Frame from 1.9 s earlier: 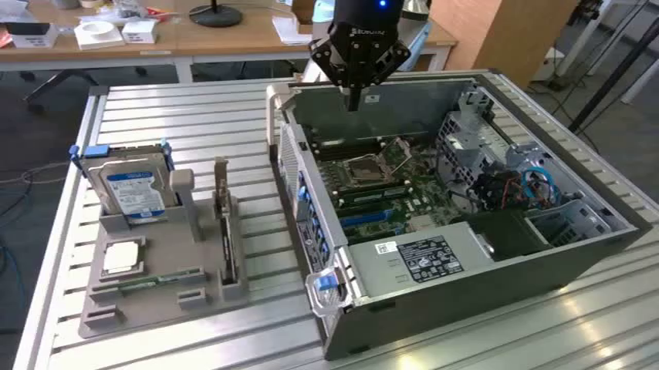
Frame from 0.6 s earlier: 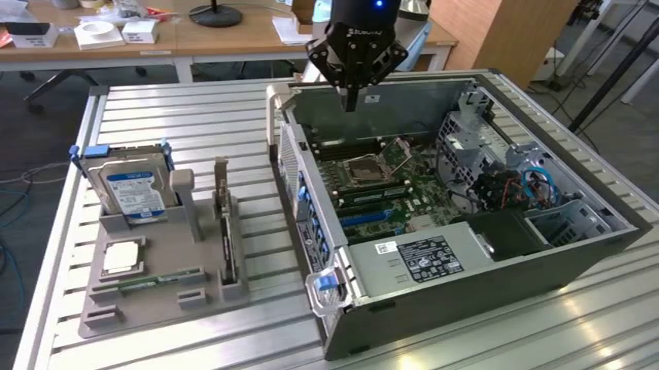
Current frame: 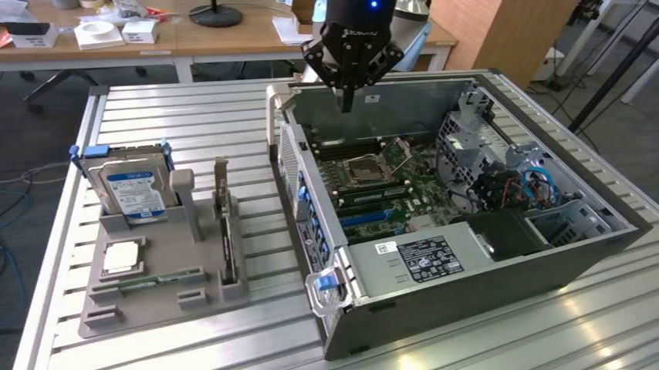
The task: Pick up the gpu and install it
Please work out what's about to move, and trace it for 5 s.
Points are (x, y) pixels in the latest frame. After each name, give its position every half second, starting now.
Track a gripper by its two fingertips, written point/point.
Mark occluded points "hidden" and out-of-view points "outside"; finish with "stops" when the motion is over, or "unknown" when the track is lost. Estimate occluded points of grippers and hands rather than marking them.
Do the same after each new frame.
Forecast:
gripper: (351, 110)/(351, 110) (346, 111)/(346, 111) (339, 112)/(338, 112) (331, 114)/(331, 114) (323, 115)/(323, 115) (315, 116)/(315, 116) (306, 117)/(306, 117) (296, 118)/(296, 118) (287, 120)/(287, 120) (276, 121)/(276, 121) (264, 123)/(264, 123)

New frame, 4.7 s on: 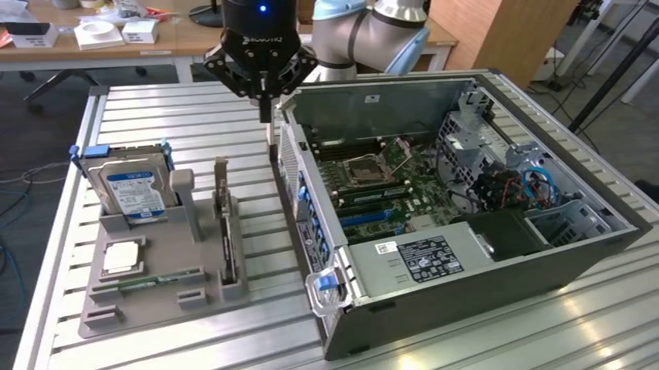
gripper: (271, 122)/(271, 122) (260, 124)/(260, 124) (249, 125)/(249, 125) (240, 127)/(239, 127) (231, 128)/(231, 128) (227, 129)/(227, 129) (227, 129)/(227, 129) (227, 133)/(227, 133) (225, 138)/(225, 138) (224, 144)/(223, 144) (223, 149)/(223, 149)

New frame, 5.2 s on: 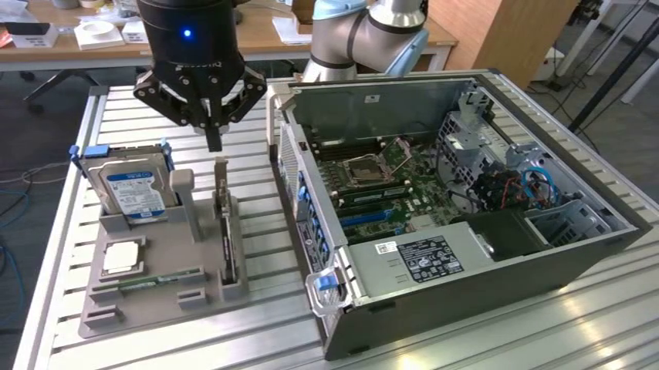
gripper: (223, 151)/(223, 151) (223, 157)/(223, 157) (223, 163)/(222, 163) (223, 167)/(222, 167) (223, 167)/(223, 167) (223, 167)/(223, 167) (223, 167)/(222, 167) (232, 166)/(214, 168) (234, 166)/(211, 168) (235, 171)/(212, 173) (236, 177)/(213, 179)

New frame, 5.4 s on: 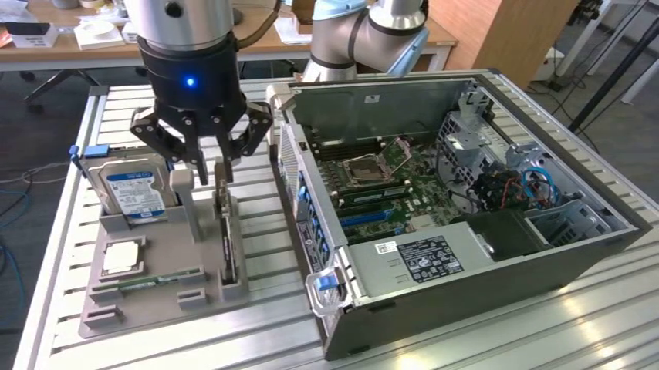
gripper: (237, 181)/(214, 183) (237, 186)/(215, 188) (238, 191)/(216, 193) (239, 196)/(217, 198) (239, 200)/(218, 203) (240, 205)/(219, 207) (240, 209)/(220, 212) (241, 214)/(220, 216) stops

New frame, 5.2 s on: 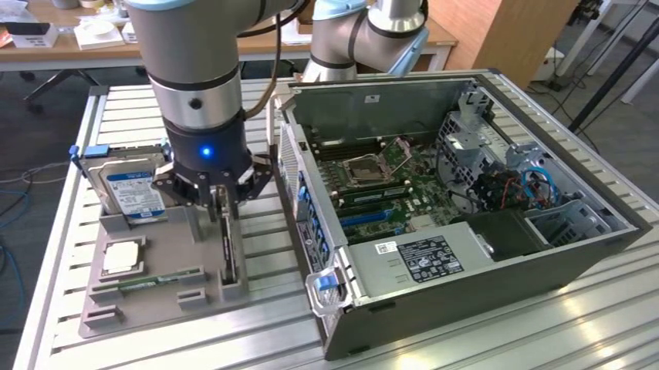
gripper: (243, 218)/(223, 221) (244, 222)/(224, 225) (244, 223)/(224, 225) (244, 223)/(224, 225) (247, 225)/(222, 228) (247, 228)/(223, 231) (248, 231)/(224, 234) stops

